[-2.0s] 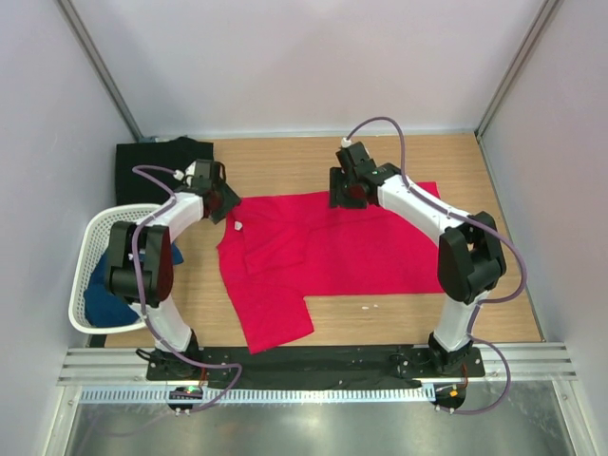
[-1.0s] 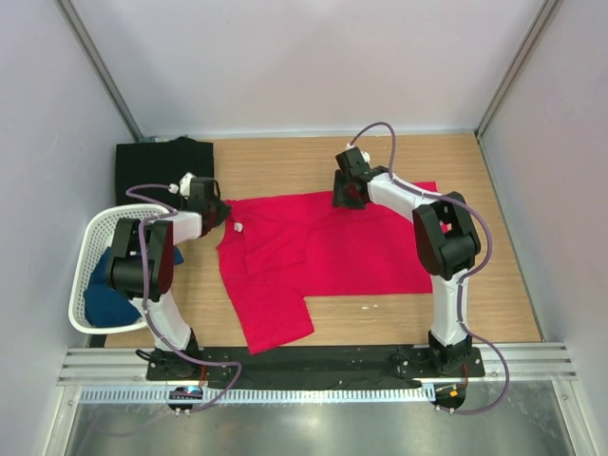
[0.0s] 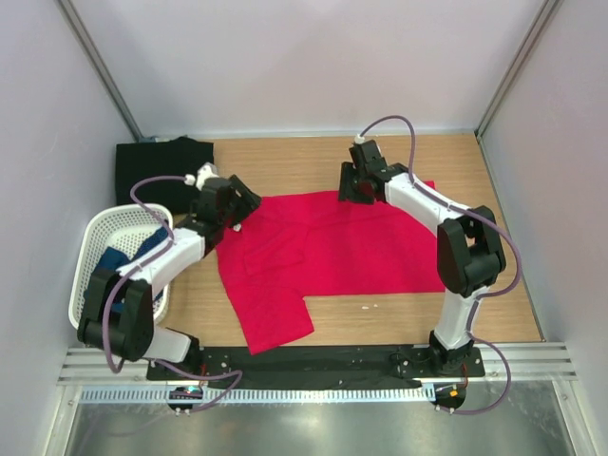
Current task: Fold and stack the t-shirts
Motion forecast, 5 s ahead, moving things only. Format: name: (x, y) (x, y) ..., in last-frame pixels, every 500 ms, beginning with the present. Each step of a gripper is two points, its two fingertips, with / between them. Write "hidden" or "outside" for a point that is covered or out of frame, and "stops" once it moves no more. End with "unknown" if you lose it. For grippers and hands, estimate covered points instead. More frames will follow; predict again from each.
red t-shirt: (327, 256) (327, 256) (327, 256) (327, 256) (327, 256) (327, 256) (326, 254) (326, 243) (329, 227) (330, 220) (332, 213)
robot's left gripper: (243, 211)/(258, 198) (259, 250)/(275, 240) (251, 224)/(266, 213) (250, 227)/(264, 217) (247, 228)/(262, 218) (244, 224)/(260, 214) (245, 207)/(259, 199) (243, 200)/(256, 191) (255, 171)/(267, 162) (242, 154)/(264, 142) (235, 210)/(260, 195)
robot's right gripper: (340, 199)/(354, 201) (369, 204)/(384, 208) (412, 200)/(426, 206) (426, 204)/(436, 209) (437, 206)/(438, 207) (431, 204)/(439, 207) (417, 194)/(425, 198) (420, 185)/(427, 189) (421, 160)/(429, 164) (419, 130)/(444, 143) (421, 200)/(447, 219)

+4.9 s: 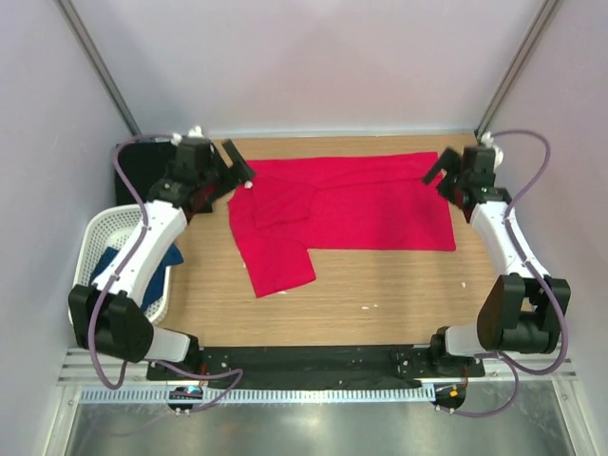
red t-shirt: (332, 213) (332, 213) (332, 213) (332, 213) (332, 212) (333, 211) (335, 203) (343, 192) (346, 188) stops
robot's left gripper: (231, 189)/(255, 174) (243, 294)/(262, 277) (253, 296)/(263, 287) (258, 291)/(260, 290) (257, 290)/(257, 290) (255, 285)/(255, 285) (262, 241)/(262, 241) (271, 184)/(271, 183) (280, 168)/(280, 168) (276, 155)/(276, 155) (278, 154)/(278, 154)
robot's right gripper: (426, 178)/(452, 197) (422, 230)/(447, 251) (441, 233)/(463, 256) (441, 235)/(461, 256) (447, 241)/(460, 256) (455, 247)/(456, 248) (461, 225)/(461, 225) (461, 200)/(461, 200) (457, 195)/(457, 195) stops

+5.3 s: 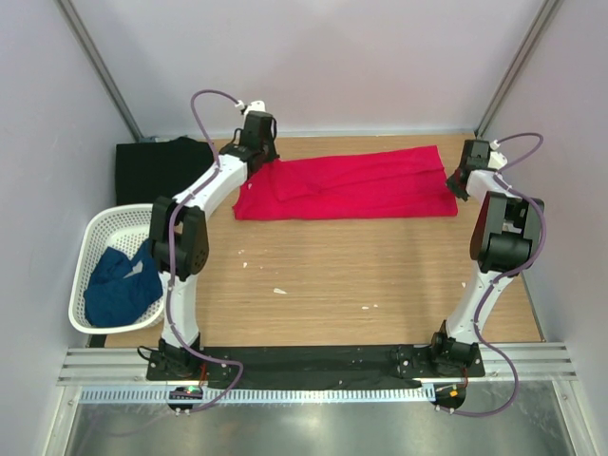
robot's left gripper: (269, 152)/(269, 152) (264, 152)/(264, 152) (265, 152)/(265, 152) (244, 160)/(274, 152) (225, 215)/(252, 199) (226, 231)/(243, 218) (231, 230)/(246, 220) (232, 225)/(246, 216) (234, 221)/(245, 215) (237, 220)/(239, 219) (238, 220)/(238, 220)
robot's right gripper: (455, 191)/(455, 191) (456, 180)/(456, 180) (449, 181)/(450, 182) (443, 160)/(462, 176) (359, 148)/(385, 154) (292, 179)/(310, 174) (276, 192)/(291, 183) (277, 195)/(288, 188) (276, 196)/(289, 188) (274, 199)/(286, 191) (282, 193)/(282, 193)

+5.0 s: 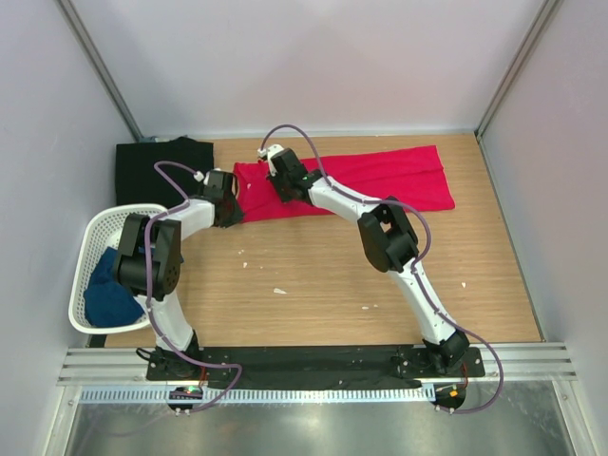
red t-shirt: (345, 184) (344, 184) (342, 187) (335, 193) (334, 194) (332, 195) (337, 199) (345, 213) (349, 228) (350, 232) (356, 237)
robot's left gripper: (238, 220)/(238, 220) (237, 222)/(238, 222) (236, 226)/(237, 226) (227, 242)/(229, 241) (214, 223)/(238, 203) (252, 220)/(271, 198) (257, 209)/(276, 189) (274, 181)/(297, 172) (285, 172)/(308, 163) (288, 163)/(313, 152) (300, 181)/(323, 166)
robot's right gripper: (282, 193)/(282, 193) (301, 178)/(301, 178) (312, 157)/(317, 154) (322, 174)/(343, 166) (368, 167)/(393, 167) (374, 174)/(397, 176) (387, 193)/(409, 198) (382, 233)/(405, 240) (376, 258)/(402, 263) (360, 234)/(388, 234) (364, 246)/(393, 252)

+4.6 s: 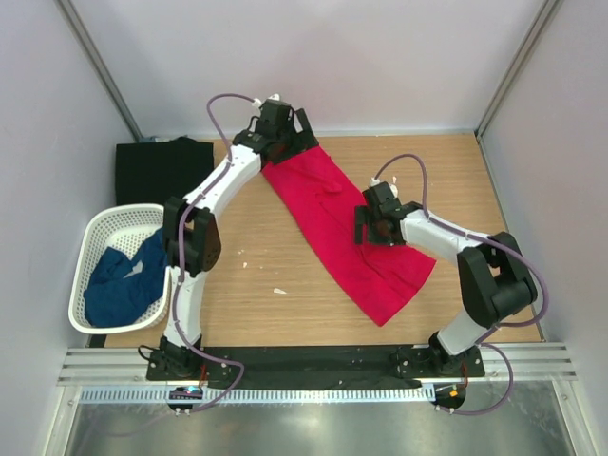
red t-shirt: (350, 232) (358, 238) (362, 240) (362, 237) (361, 230) (354, 228) (348, 230) stops
robot's left gripper: (291, 156)/(317, 144) (300, 189)/(322, 174) (313, 175)/(335, 163) (317, 170)/(335, 153) (324, 161)/(337, 142) (326, 159)/(339, 139) (327, 159)/(341, 142) (329, 160)/(345, 145) (313, 132)/(336, 120) (318, 239)/(341, 231) (344, 302)/(364, 294)
robot's right gripper: (360, 241)/(388, 242) (366, 246)/(394, 254) (368, 247)/(399, 254) (371, 270)/(403, 277) (366, 273)/(396, 283) (340, 277)/(370, 286) (339, 287)/(369, 295) (332, 294)/(361, 299) (341, 238)/(371, 246) (402, 217)/(428, 232) (401, 231)/(426, 247)

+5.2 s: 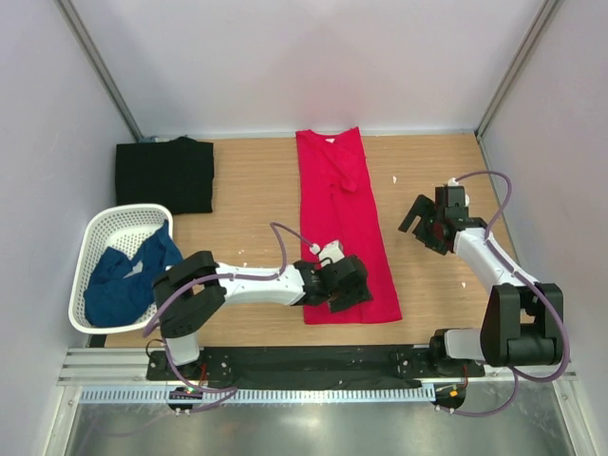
robot's left gripper: (351, 305)/(371, 297) (359, 312)/(374, 306) (362, 313)/(372, 309) (361, 313)/(361, 312) (358, 308)/(359, 308) (349, 310)/(350, 310) (348, 308)/(348, 308) (343, 309)/(344, 309) (333, 307)/(354, 301) (326, 228)/(334, 225) (338, 235)/(345, 232)

